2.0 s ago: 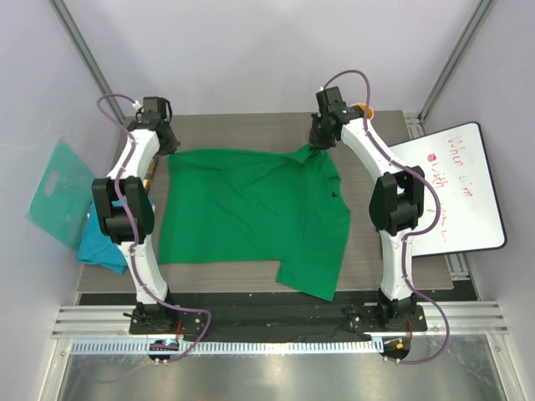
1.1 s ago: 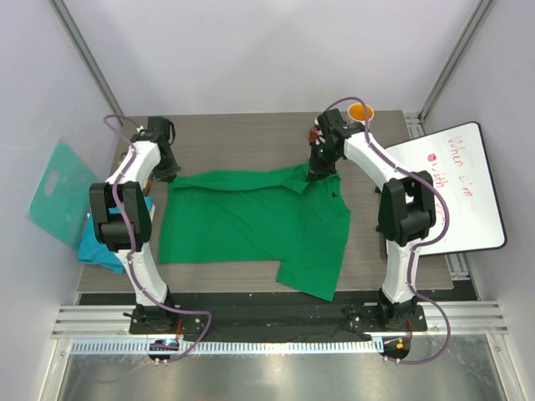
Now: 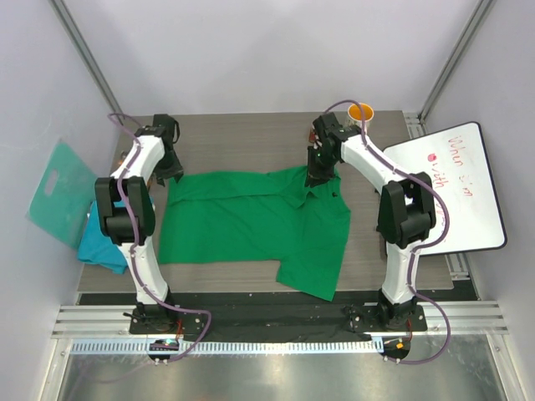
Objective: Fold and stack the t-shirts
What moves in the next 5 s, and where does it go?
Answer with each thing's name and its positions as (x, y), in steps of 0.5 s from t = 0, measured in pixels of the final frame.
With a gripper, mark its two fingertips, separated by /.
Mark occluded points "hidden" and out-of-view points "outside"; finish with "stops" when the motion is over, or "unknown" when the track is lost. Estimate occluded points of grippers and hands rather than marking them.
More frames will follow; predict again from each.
robot's left gripper: (167, 184)/(176, 181) (203, 178)/(213, 175) (205, 180)/(215, 178) (206, 181)/(214, 179) (207, 183)/(216, 181) (209, 184)/(217, 182) (209, 184)/(218, 183) (209, 184)/(218, 183) (213, 187)/(217, 186) (216, 193)/(216, 193) (216, 193)/(216, 193)
robot's right gripper: (307, 185)/(311, 186) (329, 162)/(334, 163) (325, 169)/(333, 171) (317, 176)/(326, 178) (316, 164)/(326, 166) (327, 165)/(337, 166) (322, 158)/(331, 160) (319, 162)/(327, 164) (322, 162)/(323, 163) (328, 157)/(329, 157) (335, 160)/(338, 161)

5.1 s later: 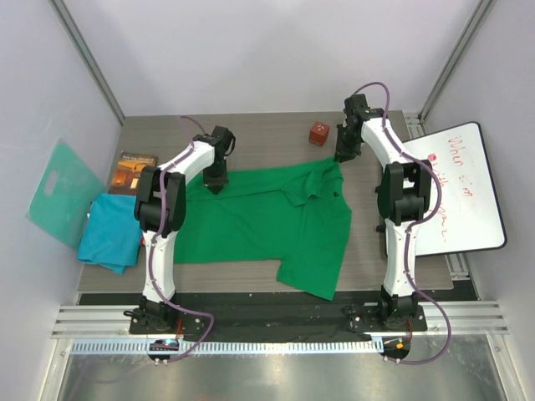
robot's right gripper: (337, 160)/(341, 161) (334, 162)/(343, 164) (315, 191)/(325, 194) (308, 181)/(320, 185) (298, 191)/(310, 194) (306, 194)/(306, 194) (314, 204)/(314, 204) (317, 209)/(321, 209) (322, 187)/(328, 188) (321, 188)/(331, 190) (320, 189)/(323, 190)

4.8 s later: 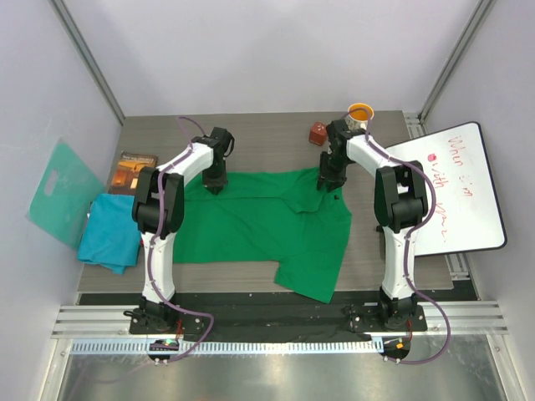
robot's right gripper: (319, 189)/(327, 191) (321, 181)/(321, 181) (324, 167)/(324, 167) (328, 200)/(329, 200) (327, 193)/(332, 194) (296, 194)/(304, 195) (295, 202)/(304, 202) (295, 202)/(304, 202) (294, 202)/(302, 202) (297, 203)/(299, 203) (299, 200)/(301, 200)

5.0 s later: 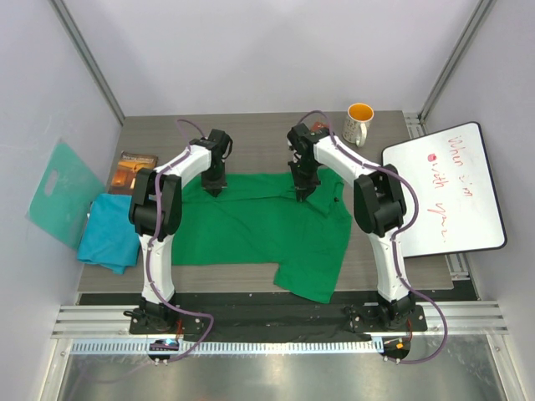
green t-shirt: (262, 226) (262, 226) (262, 226) (262, 225) (262, 224) (262, 223) (263, 219) (265, 215) stops
robot's left gripper: (216, 195)/(216, 195) (216, 195)/(216, 195) (216, 195)/(216, 195) (214, 197)/(217, 197) (207, 190)/(214, 189) (197, 202)/(202, 201) (202, 190)/(208, 189) (202, 191)/(210, 190) (201, 204)/(210, 201) (206, 198)/(215, 196) (211, 202)/(220, 200)
robot's right gripper: (299, 200)/(301, 200) (295, 209)/(299, 208) (294, 215)/(300, 214) (321, 182)/(329, 183) (319, 187)/(326, 187) (320, 186)/(327, 187) (323, 174)/(330, 175) (325, 146)/(334, 148) (338, 214)/(347, 216) (342, 242)/(351, 246) (335, 253)/(346, 258)

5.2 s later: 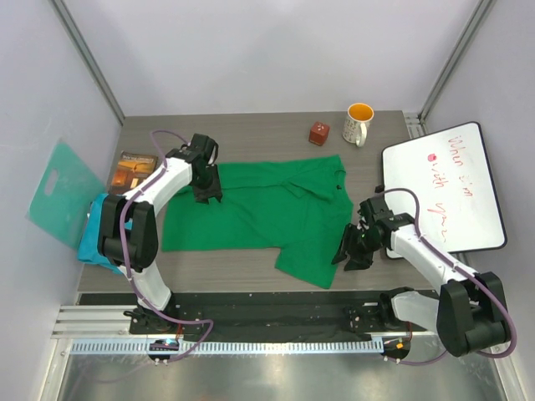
robot's left gripper: (210, 202)/(219, 200) (211, 202)/(220, 200) (211, 207)/(220, 205) (210, 206)/(219, 204) (204, 207)/(212, 204) (191, 216)/(202, 212) (164, 231)/(178, 224) (159, 249)/(171, 240) (166, 249)/(175, 242) (166, 237)/(171, 233) (169, 229)/(170, 228)
robot's right gripper: (333, 262)/(344, 268) (330, 278)/(340, 284) (320, 280)/(330, 285) (324, 282)/(324, 282) (325, 277)/(325, 277) (321, 260)/(321, 260) (316, 247)/(316, 247) (314, 241)/(314, 241) (314, 239)/(314, 239) (316, 229)/(316, 229) (318, 216)/(318, 216)

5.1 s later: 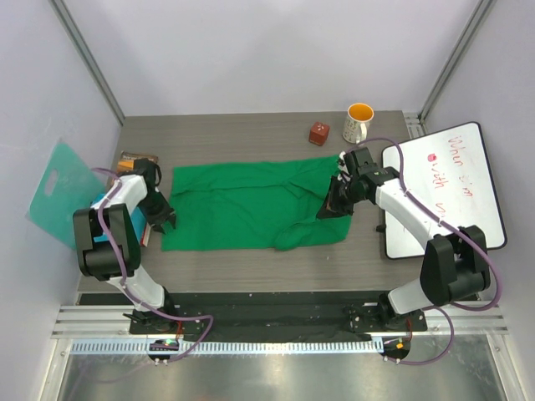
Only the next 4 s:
green t-shirt: (262, 205) (262, 205) (262, 205) (262, 204) (261, 200) (261, 194) (261, 191) stops
robot's left gripper: (165, 232)/(173, 227) (161, 245)/(173, 238) (170, 250)/(174, 247) (171, 246)/(173, 245) (174, 231)/(174, 231) (174, 206)/(174, 206) (175, 198)/(175, 198) stops
robot's right gripper: (319, 216)/(319, 216) (319, 217)/(319, 217) (320, 218)/(320, 218) (322, 217)/(322, 217) (321, 200)/(321, 200) (323, 177)/(323, 177) (322, 164)/(322, 164) (323, 165)/(323, 165) (323, 155)/(323, 155)

